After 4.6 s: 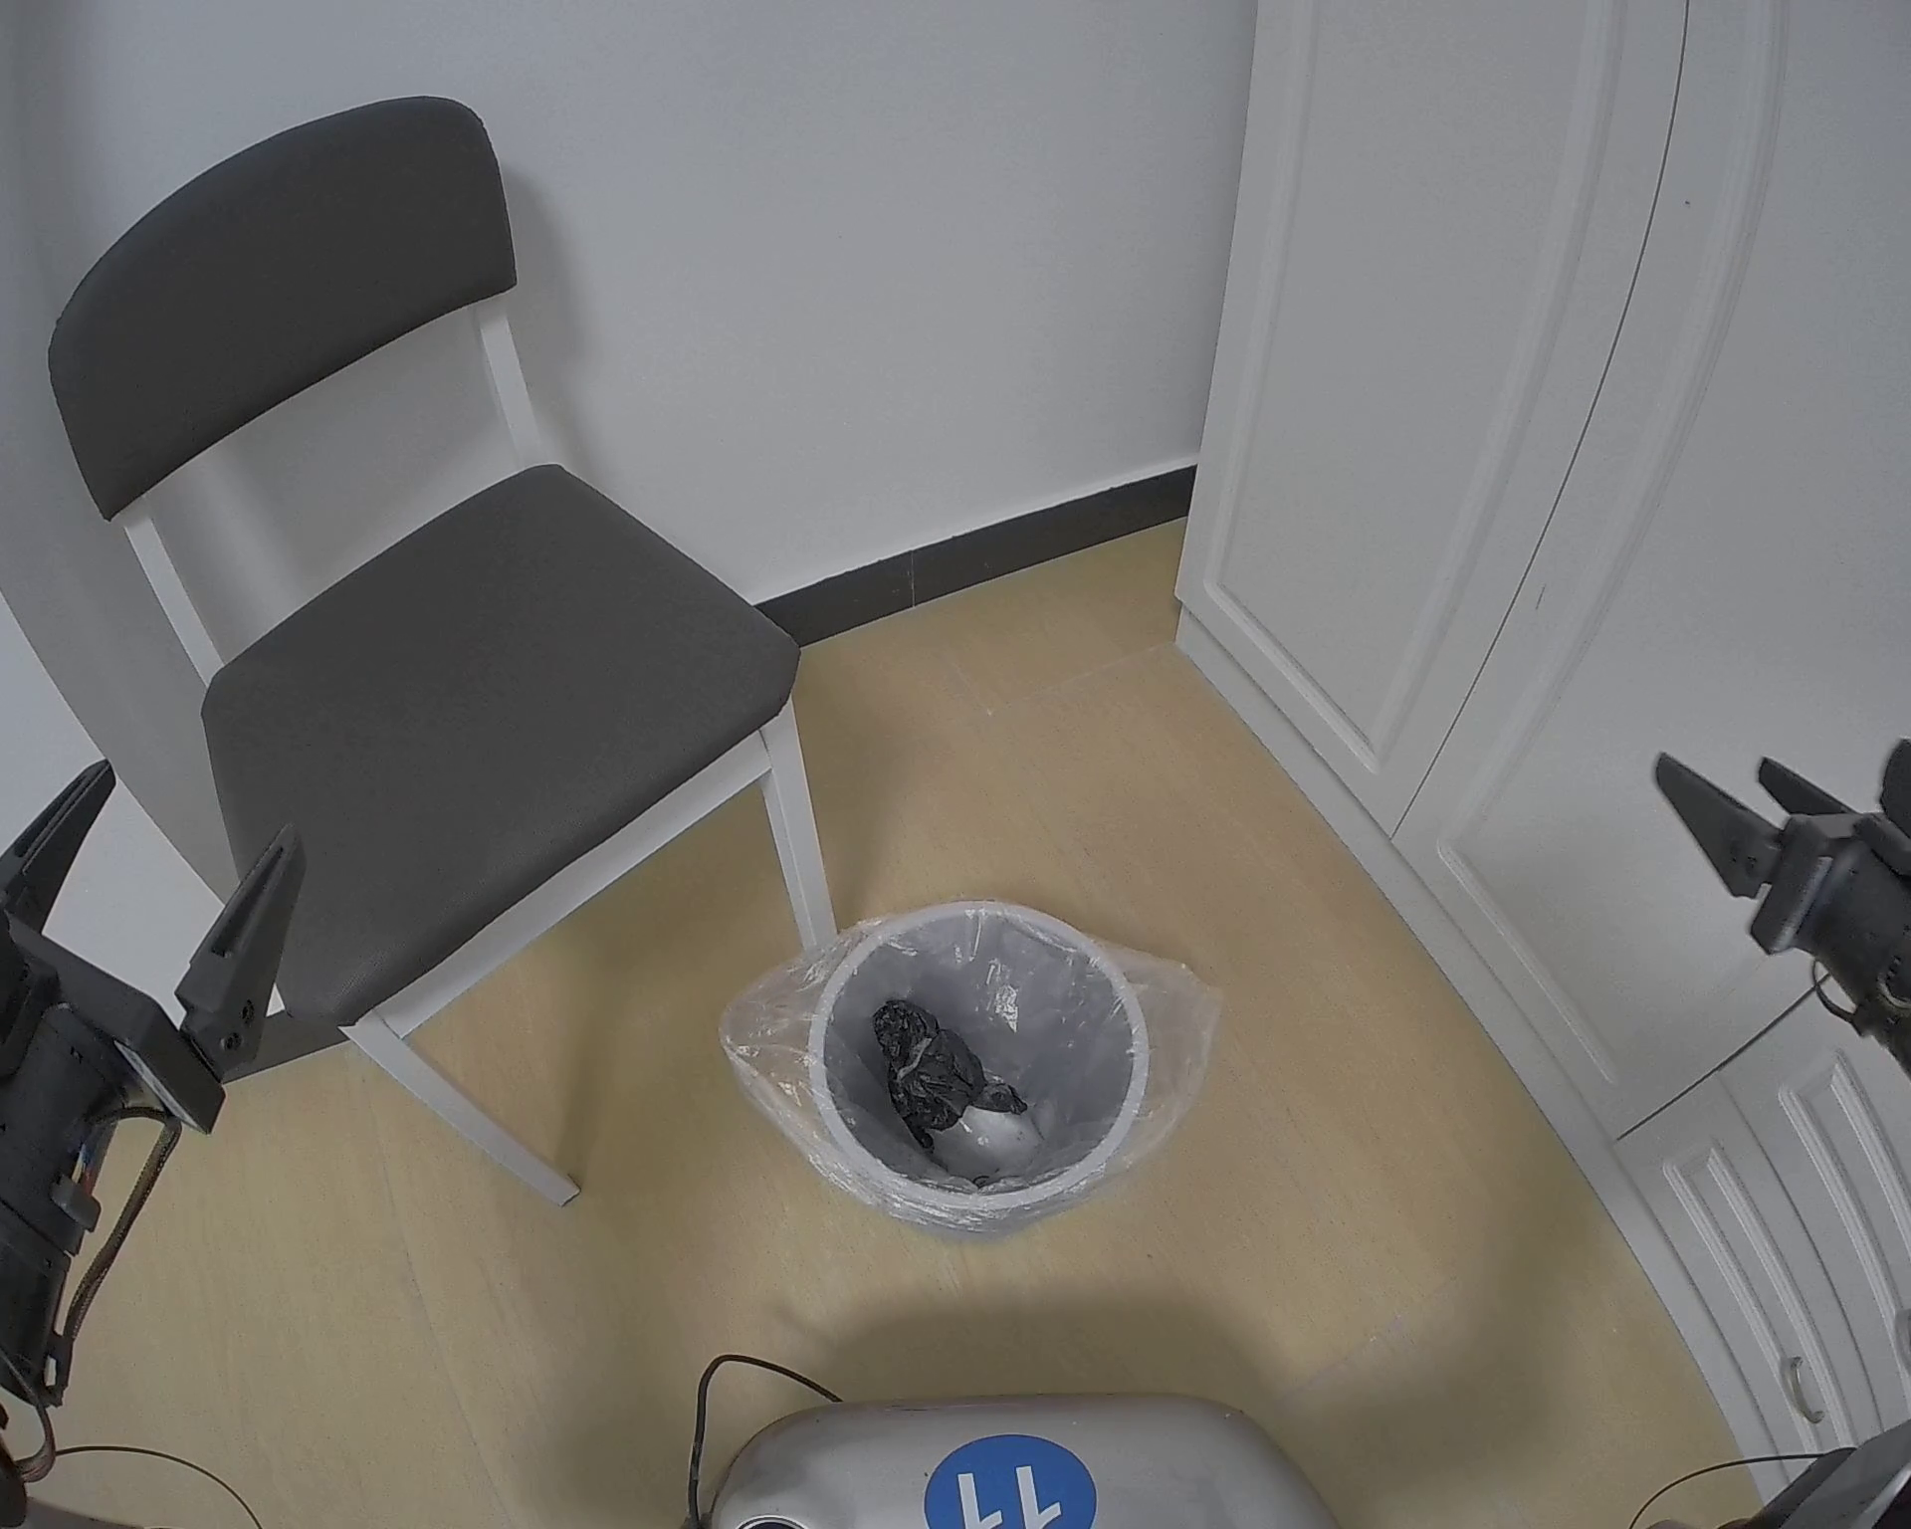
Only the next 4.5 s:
robot's left gripper: [107, 776]/[286, 836] [90, 763]/[265, 817] [72, 792]/[238, 836] [28, 831]/[182, 868] outside/[124, 986] outside/[44, 1106] outside/[64, 1209] [31, 1263]/[136, 1283] [43, 1268]/[153, 1297] [78, 1277]/[211, 1343]
robot's right gripper: [1668, 765]/[1765, 768] [1896, 1005]/outside [1894, 1199]/outside [1791, 1294]/[1878, 1221] [1795, 1286]/[1902, 1205] [1831, 1249]/outside [1781, 1300]/[1885, 1228] stops

